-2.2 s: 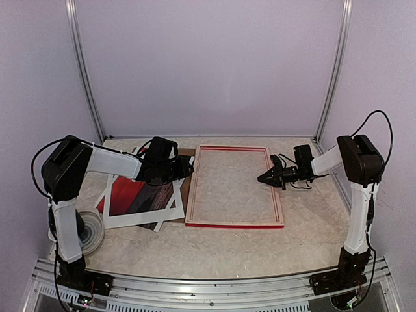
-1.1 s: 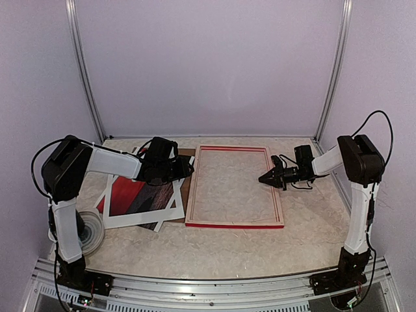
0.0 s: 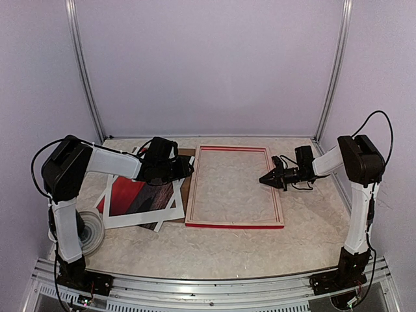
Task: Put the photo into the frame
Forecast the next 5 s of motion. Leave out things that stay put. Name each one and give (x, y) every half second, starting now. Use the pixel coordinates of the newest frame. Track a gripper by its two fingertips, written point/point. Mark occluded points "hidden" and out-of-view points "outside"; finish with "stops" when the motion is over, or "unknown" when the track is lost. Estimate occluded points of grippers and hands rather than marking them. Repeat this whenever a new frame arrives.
robot's right gripper: (261, 180)/(261, 180) (261, 180)/(261, 180) (261, 180)/(261, 180) (261, 180)/(261, 180) (260, 179)/(261, 182) (261, 176)/(263, 181) (265, 177)/(268, 182) (270, 178)/(275, 183) (275, 178)/(282, 181) (277, 179)/(283, 181) (274, 176)/(280, 178)

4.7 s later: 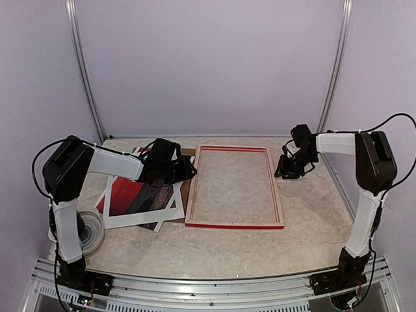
robot's left gripper: (184, 176)/(196, 172) (186, 175)/(200, 173) (186, 176)/(198, 177) (186, 179)/(196, 180) (186, 179)/(197, 180) (186, 178)/(198, 180) (186, 178)/(198, 180) stops

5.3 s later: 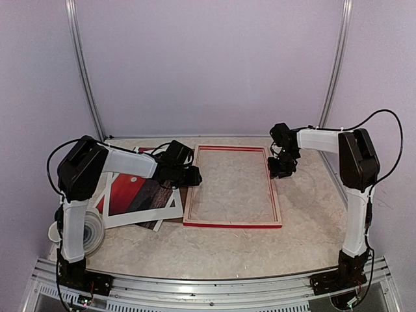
robot's left gripper: (190, 182)/(202, 180) (189, 182)/(201, 181) (189, 183)/(201, 181) (189, 183)/(201, 181) (189, 183)/(201, 181) (188, 184)/(199, 182) (189, 185)/(194, 184) stops
robot's right gripper: (271, 178)/(278, 178) (265, 182)/(272, 182) (265, 181)/(273, 181) (269, 175)/(276, 174) (268, 178)/(276, 177) (268, 176)/(276, 176) (266, 169)/(274, 168) (267, 163)/(275, 162) (266, 157)/(274, 157) (265, 155)/(273, 155) (273, 168)/(281, 167)

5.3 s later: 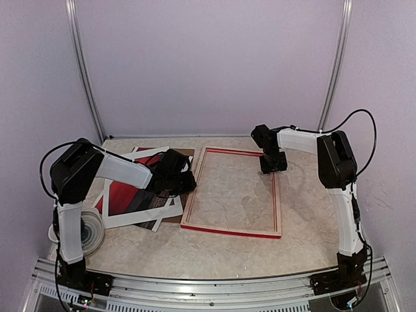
red wooden picture frame: (235, 191) (236, 192) (237, 192) (238, 188) (239, 185) (239, 185) (241, 186) (241, 186) (242, 186) (245, 187) (246, 188)
clear glazing sheet: (235, 191) (236, 192) (237, 192) (238, 188) (239, 185) (239, 185) (241, 186) (241, 186) (242, 186) (245, 187) (246, 188)
robot's left gripper: (191, 186)/(195, 185) (193, 186)/(196, 185) (194, 183)/(195, 183) (195, 184)/(198, 183) (194, 182)/(200, 180) (195, 183)/(201, 181) (201, 176)/(206, 175) (209, 185)/(213, 184) (207, 192)/(209, 192) (206, 192)/(208, 191) (204, 191)/(206, 191)
robot's right gripper: (270, 173)/(281, 171) (276, 183)/(288, 180) (277, 184)/(283, 184) (273, 169)/(277, 170) (274, 163)/(281, 162) (274, 175)/(283, 173) (280, 186)/(289, 183) (281, 190)/(290, 186) (284, 197)/(294, 192) (289, 203)/(299, 198) (290, 212)/(300, 206)

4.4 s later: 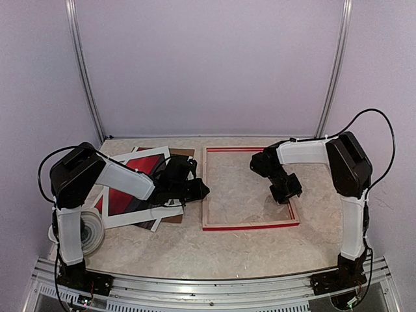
robot's left gripper: (206, 192)/(209, 191) (205, 191)/(207, 191) (204, 191)/(206, 190) (204, 191)/(206, 190) (203, 192)/(205, 191) (202, 187)/(205, 187) (240, 188)/(243, 191) (250, 221)/(252, 228) (248, 225)/(251, 233) (246, 225)/(249, 234) (246, 227)/(248, 231)
robot's right gripper: (288, 202)/(298, 197) (289, 210)/(300, 204) (291, 210)/(301, 204) (296, 218)/(306, 211) (297, 216)/(306, 209) (292, 205)/(301, 199) (295, 207)/(304, 202) (297, 204)/(306, 200) (293, 200)/(303, 196) stops

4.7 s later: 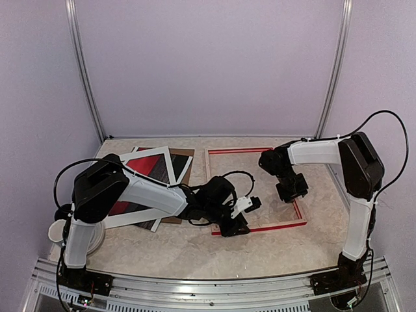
red wooden picture frame: (249, 189) (249, 189) (249, 188) (248, 187) (248, 187) (247, 187) (246, 188) (245, 192) (244, 198) stops
clear glazing sheet: (249, 189) (249, 189) (249, 188) (248, 187) (248, 187) (247, 187) (246, 188) (245, 192) (244, 198) stops
robot's left gripper: (246, 226)/(249, 233) (247, 227)/(248, 231) (248, 228)/(249, 231) (248, 226)/(249, 229) (248, 226)/(249, 229) (247, 226)/(248, 230) (244, 228)/(245, 231) (241, 234)/(242, 237) (238, 242)/(239, 246) (236, 245)/(237, 249) (233, 243)/(236, 254)
robot's right gripper: (294, 200)/(303, 196) (295, 201)/(304, 197) (295, 200)/(304, 196) (292, 193)/(301, 188) (288, 183)/(296, 179) (284, 175)/(292, 171) (279, 168)/(287, 164) (275, 163)/(283, 159) (275, 161)/(282, 157) (274, 160)/(282, 156) (278, 159)/(289, 156)

